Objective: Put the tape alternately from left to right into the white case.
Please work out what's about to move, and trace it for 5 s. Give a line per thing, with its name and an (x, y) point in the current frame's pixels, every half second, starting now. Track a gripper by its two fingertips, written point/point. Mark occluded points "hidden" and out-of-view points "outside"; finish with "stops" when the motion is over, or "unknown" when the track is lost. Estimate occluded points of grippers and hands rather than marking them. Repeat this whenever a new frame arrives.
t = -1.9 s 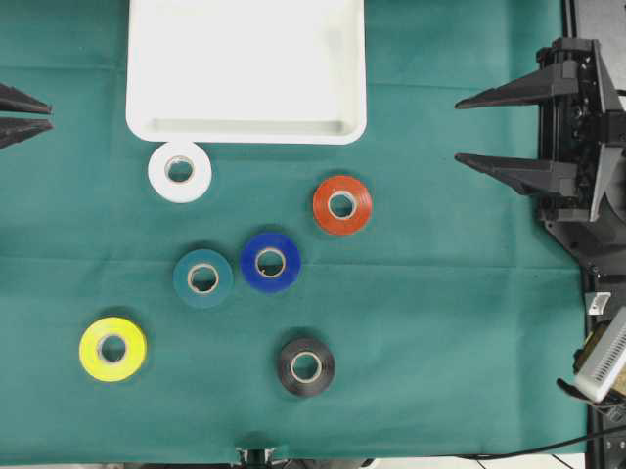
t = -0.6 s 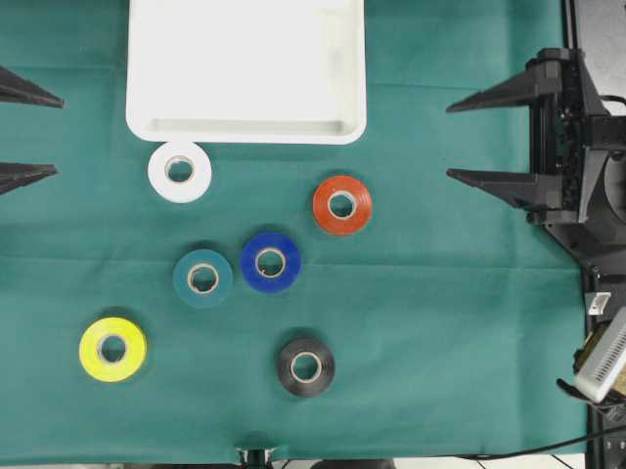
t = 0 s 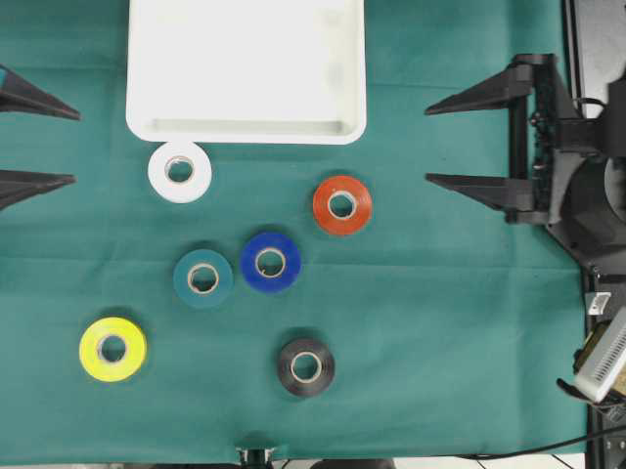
robot's left gripper: (74, 108)/(65, 188) (131, 127)/(126, 198) (169, 143)/(167, 209) stops
robot's right gripper: (434, 184)/(432, 107) (379, 184)/(380, 113) (333, 192)/(334, 126) (317, 194)/(319, 130) (317, 194)/(319, 130) (333, 220)/(330, 156) (349, 252)/(344, 190) (351, 254)/(347, 194) (348, 248)/(346, 192) (337, 240)/(336, 198) (338, 220)/(338, 213)

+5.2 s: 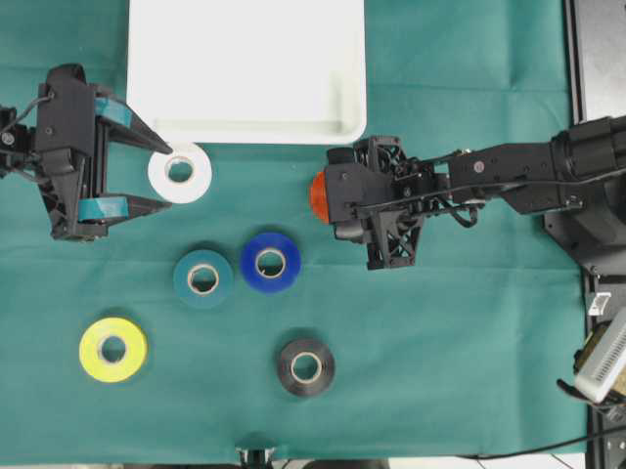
red tape roll: (338, 197) (336, 194) (335, 191) (304, 149) (277, 85) (270, 46) (264, 26) (260, 33) (253, 39) (249, 43) (249, 43)
robot's right gripper: (338, 219)/(338, 212) (340, 221)/(340, 214) (337, 218)/(336, 211) (303, 175)/(303, 167) (273, 112)/(274, 105) (256, 60)/(257, 53) (257, 47)/(259, 40) (251, 64)/(261, 20) (249, 72)/(263, 12) (250, 82)/(263, 21) (271, 147)/(274, 82)

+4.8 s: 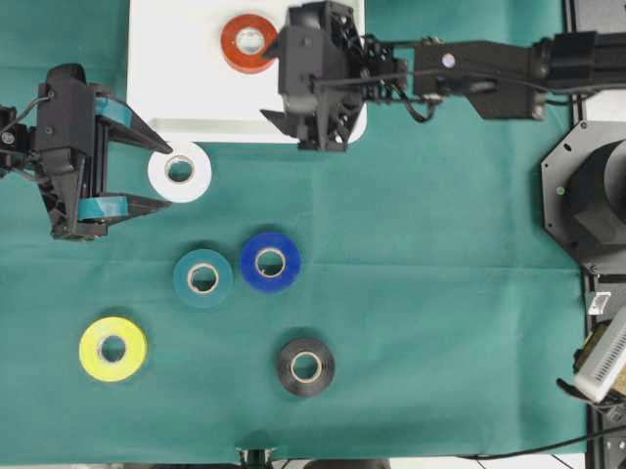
robot's left gripper: (169, 146)/(168, 211) (169, 146)/(168, 211) (169, 146)/(168, 211) (168, 148)/(166, 212) (162, 206)/(148, 271) (140, 257)/(115, 321) (111, 282)/(79, 342) (120, 286)/(89, 345) (136, 292)/(107, 349) (146, 296)/(118, 352) (136, 317)/(128, 332)
robot's right gripper: (261, 117)/(269, 54) (288, 183)/(285, 117) (317, 211)/(309, 145) stops

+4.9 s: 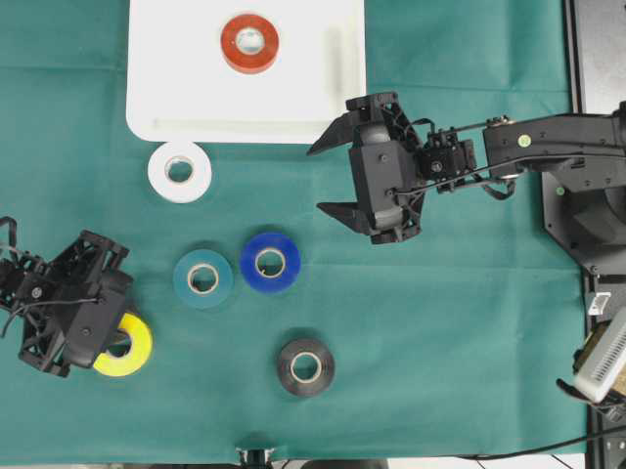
yellow tape roll: (118, 344) (118, 344) (127, 338) (140, 313) (171, 211) (179, 119) (178, 61) (181, 31) stops
robot's left gripper: (136, 315)/(127, 333) (136, 317)/(128, 332) (139, 324)/(130, 340) (154, 289)/(148, 306) (178, 178)/(178, 196) (174, 89)/(178, 105) outside/(163, 14) outside/(177, 13) outside/(184, 29) (171, 10)/(194, 72) (188, 93)/(195, 161)

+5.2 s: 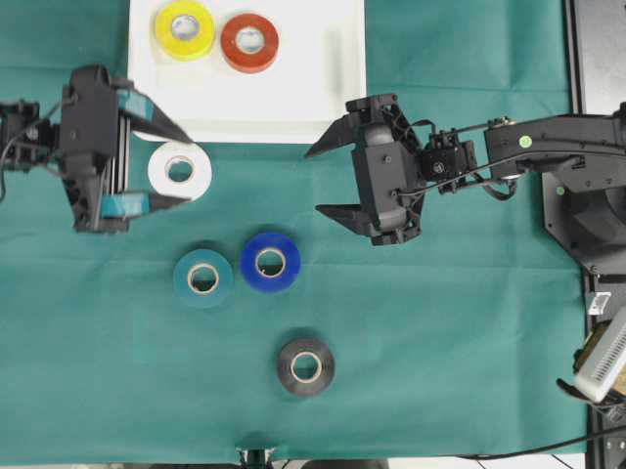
teal tape roll: (202, 278) (202, 278) (202, 278) (202, 278) (202, 278) (202, 278) (202, 278) (201, 280) (200, 282) (210, 275) (225, 261)
robot's left gripper: (190, 134)/(189, 202) (186, 156)/(180, 224) stops
robot's right gripper: (319, 214)/(312, 150) (319, 215)/(311, 150) (317, 240)/(305, 176) (305, 283)/(288, 220) (268, 313)/(249, 252) (233, 327)/(214, 267) (220, 326)/(203, 269) (210, 318)/(198, 276) (206, 302)/(204, 295) (211, 297)/(209, 290) (226, 296)/(224, 288)

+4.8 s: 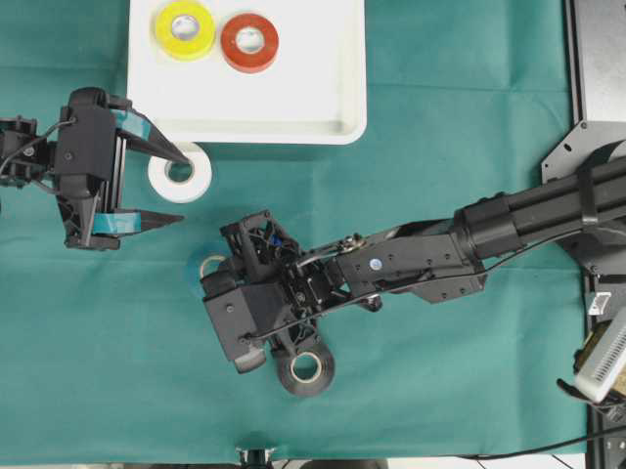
teal tape roll: (216, 272) (239, 244) (243, 164) (249, 103) (254, 76) (253, 88) (252, 94) stops
robot's left gripper: (185, 155)/(180, 223) (185, 155)/(180, 223) (186, 155)/(180, 223) (185, 155)/(179, 223) (183, 156)/(178, 224) (183, 156)/(178, 224) (183, 156)/(178, 224) (183, 156)/(178, 224) (184, 156)/(178, 224) (191, 166)/(188, 234) (202, 171)/(202, 236)
robot's right gripper: (220, 298)/(218, 291) (242, 271)/(240, 263) (242, 190)/(241, 182) (242, 122)/(243, 114) (248, 97)/(249, 90) (248, 104)/(252, 72) (258, 124)/(265, 64) (284, 158)/(286, 96) (316, 178)/(314, 115) stops

